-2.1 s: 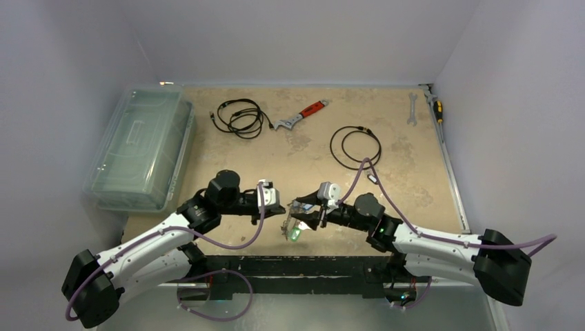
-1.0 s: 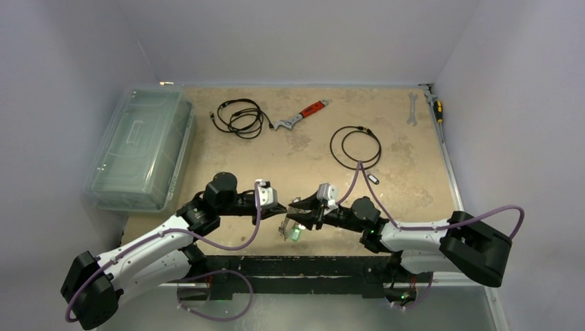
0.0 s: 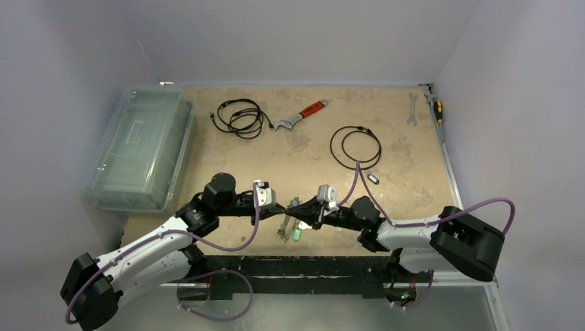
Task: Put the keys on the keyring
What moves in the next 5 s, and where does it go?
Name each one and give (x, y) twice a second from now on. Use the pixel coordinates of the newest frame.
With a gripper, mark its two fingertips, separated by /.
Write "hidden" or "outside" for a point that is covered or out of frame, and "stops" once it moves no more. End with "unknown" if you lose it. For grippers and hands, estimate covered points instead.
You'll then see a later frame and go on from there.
metal keyring plate: (289, 219) (289, 220) (302, 207) (319, 191) (361, 172) (394, 160) (401, 164) (393, 167) (382, 172) (354, 187) (327, 201)
key with green tag: (298, 232) (300, 235) (304, 218) (320, 211) (359, 197) (390, 181) (384, 196) (379, 194) (373, 194) (353, 204) (334, 214)
key with blue tag: hidden (296, 214) (312, 208) (333, 204) (372, 195) (406, 182) (403, 189) (396, 188) (387, 189) (366, 200) (345, 211)
key with black tag: (373, 179) (373, 179) (373, 179) (373, 179) (373, 179) hidden hidden hidden hidden hidden (285, 217)
key with red tag: (282, 234) (279, 234) (291, 215) (307, 194) (343, 182) hidden hidden hidden (366, 172) (341, 189) (315, 205)
robot's left gripper: (286, 210)/(286, 211) (278, 187)/(285, 215) (276, 173)/(292, 196) (277, 151)/(299, 164) (313, 144)/(332, 152) (356, 166)/(371, 175) (366, 169)/(377, 175) (368, 171)/(369, 171) (329, 188)/(330, 189) (288, 201)/(290, 202) (267, 200)/(278, 205)
robot's right gripper: (285, 211)/(285, 211) (288, 208)/(288, 208) (305, 187)/(305, 187) (330, 170)/(330, 170) (374, 145)/(374, 145) (417, 131)/(418, 131) (423, 135)/(423, 135) (418, 138)/(419, 138) (398, 143)/(398, 143) (354, 167)/(354, 166) (328, 188)/(328, 188)

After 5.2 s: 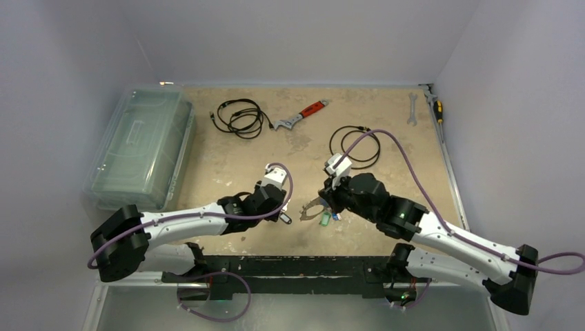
metal keyring plate: (314, 208) (310, 211) (308, 211) (310, 208) (312, 208) (312, 208) (311, 208) (307, 212) (298, 225) (292, 234) (291, 237)
key with green tag: (324, 219) (323, 220) (322, 220) (323, 219) (324, 219) (324, 219) (324, 219) (321, 220) (315, 224) (310, 230) hidden
key with black tag: (285, 217) (285, 217) (286, 218) (286, 219) (287, 219) (286, 219) (286, 217) (285, 209) (279, 206) (274, 215) (278, 220)
key with red tag: (303, 213) (300, 218) (299, 219) (300, 215) hidden hidden hidden (297, 219) (291, 234) (286, 246) (286, 251)
robot's left gripper: (268, 202)/(278, 206) (269, 207)/(278, 211) (274, 206)/(281, 209) (282, 206)/(287, 209) (285, 209)/(289, 211) (285, 210)/(287, 211) (288, 205)/(289, 206) (291, 207)/(291, 208) (276, 199)/(277, 200) (278, 213)/(278, 214) (282, 218)/(282, 219)
robot's right gripper: (319, 191)/(319, 191) (305, 192)/(305, 192) (303, 194)/(303, 194) (311, 191)/(311, 191) (312, 191)/(312, 191) (312, 191)/(312, 191) (312, 191)/(312, 191) (309, 194)/(309, 194) (297, 208)/(297, 208) (290, 221)/(290, 221) (287, 228)/(287, 228)

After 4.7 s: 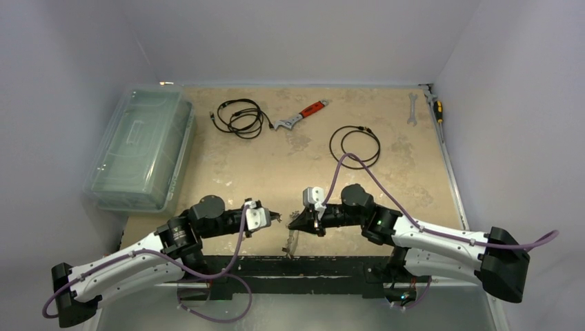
metal keyring plate: (292, 236) (291, 238) (290, 238) (289, 237) (288, 237) (289, 236) (290, 234) (293, 227) (299, 215) (304, 202) (301, 212)
key with green tag: hidden hidden (308, 234) (307, 234) (306, 233) (305, 234) (304, 235) (298, 236) (299, 226) (306, 213) (303, 222)
key with blue tag: hidden hidden hidden hidden hidden hidden (299, 226) (300, 221) (303, 213) (308, 207) (305, 214)
key with black tag: (277, 218) (279, 222) (281, 226) (282, 225) (283, 224) (285, 224) (287, 223) (291, 216) (298, 203) (305, 191) (299, 201)
key with red tag: (286, 250) (285, 252) (283, 252) (282, 250) (281, 248) (282, 246) (285, 244) (289, 240) (294, 227) (296, 213) (294, 224)
robot's left gripper: (280, 214)/(280, 216) (283, 219)/(283, 221) (284, 223)/(284, 224) (285, 223)/(285, 225) (285, 223)/(285, 224) (285, 224)/(285, 225) (283, 205)/(287, 234) (286, 199)/(291, 220) (281, 169)/(296, 203) (274, 159)/(289, 186) (279, 171)/(287, 192)
robot's right gripper: (288, 226)/(288, 226) (287, 229)/(287, 228) (286, 227)/(286, 227) (286, 227)/(286, 227) (286, 224)/(286, 224) (287, 223)/(287, 223) (288, 219)/(288, 219) (292, 212)/(292, 212) (301, 195)/(301, 195) (311, 178)/(311, 178) (304, 190)/(304, 190)

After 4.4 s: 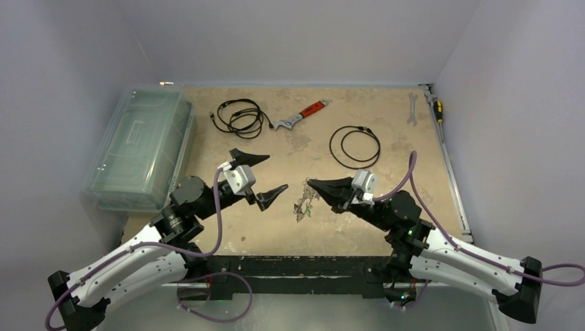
metal keyring plate: (304, 199) (301, 210) (298, 220) (299, 218) (298, 214) (296, 215) (295, 215) (295, 215) (296, 214) (296, 213) (294, 205)
key with green tag: (307, 210) (304, 220) (301, 229) (301, 228) (302, 225) (302, 225) (300, 226) (299, 224) (298, 223) (300, 218) (297, 216)
key with blue tag: (309, 205) (306, 212) (302, 219) (302, 216) (306, 214) (309, 214) (307, 212) (302, 210) (300, 210) (298, 209) (293, 208)
key with black tag: (306, 188) (301, 199) (296, 209) (296, 206) (298, 201) (298, 200) (296, 201) (295, 201) (292, 202) (289, 201) (288, 195)
key with red tag: (297, 209) (295, 221) (293, 232) (294, 232) (289, 225) (285, 223) (285, 223) (286, 223) (288, 224) (291, 226) (298, 220)
robot's left gripper: (272, 157)/(288, 185) (277, 168)/(287, 190) (281, 175)/(285, 190) (290, 186)/(290, 200) (292, 185)/(291, 200) (294, 186)/(293, 197) (295, 186)/(294, 197) (295, 189)/(294, 197) (295, 192)/(294, 198) (292, 192)/(292, 194) (291, 186)/(292, 187)
robot's right gripper: (308, 180)/(308, 180) (307, 184)/(307, 184) (297, 203)/(298, 203) (300, 200)/(300, 200) (301, 194)/(301, 194) (299, 194)/(299, 194) (298, 193)/(298, 193) (295, 193)/(295, 193) (292, 194)/(292, 194) (291, 193)/(291, 193) (292, 195)/(294, 186)

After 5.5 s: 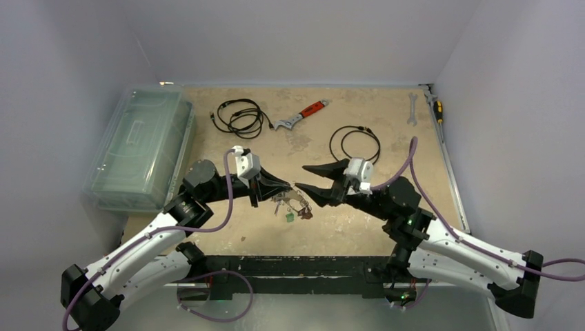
metal keyring plate: (293, 201) (290, 207) (289, 210) (291, 211) (290, 210) (289, 208) (287, 209) (287, 210) (286, 211) (286, 210) (287, 206)
key with blue tag: (278, 207) (283, 206) (288, 206) (289, 207) (283, 207) (277, 210) (276, 211) (277, 209) (280, 209) (289, 208) (303, 205)
key with red tag: (305, 213) (295, 219) (290, 221) (291, 220) (296, 218) (299, 219) (296, 220) (292, 222) (289, 224) (282, 221) (275, 214)
robot's right gripper: (295, 183)/(301, 167) (296, 194)/(300, 179) (291, 198)/(294, 185) (290, 195)/(292, 185) (290, 194)/(292, 185) (289, 195)/(290, 187) (287, 197)/(289, 189) (286, 197)/(287, 193) (287, 193)/(287, 193) (289, 190)/(289, 189) (291, 189)/(291, 188)

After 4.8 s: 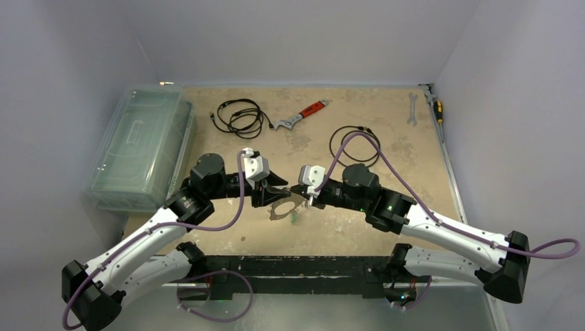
key with blue tag: (304, 205) (300, 206) (296, 207) (291, 205) (289, 205) (294, 209) (300, 208) (298, 208) (290, 206) stops
key with red tag: (272, 212) (282, 217) (291, 222) (294, 224) (293, 223) (285, 220) (280, 218) (287, 217) (292, 219) (293, 221) (286, 222)

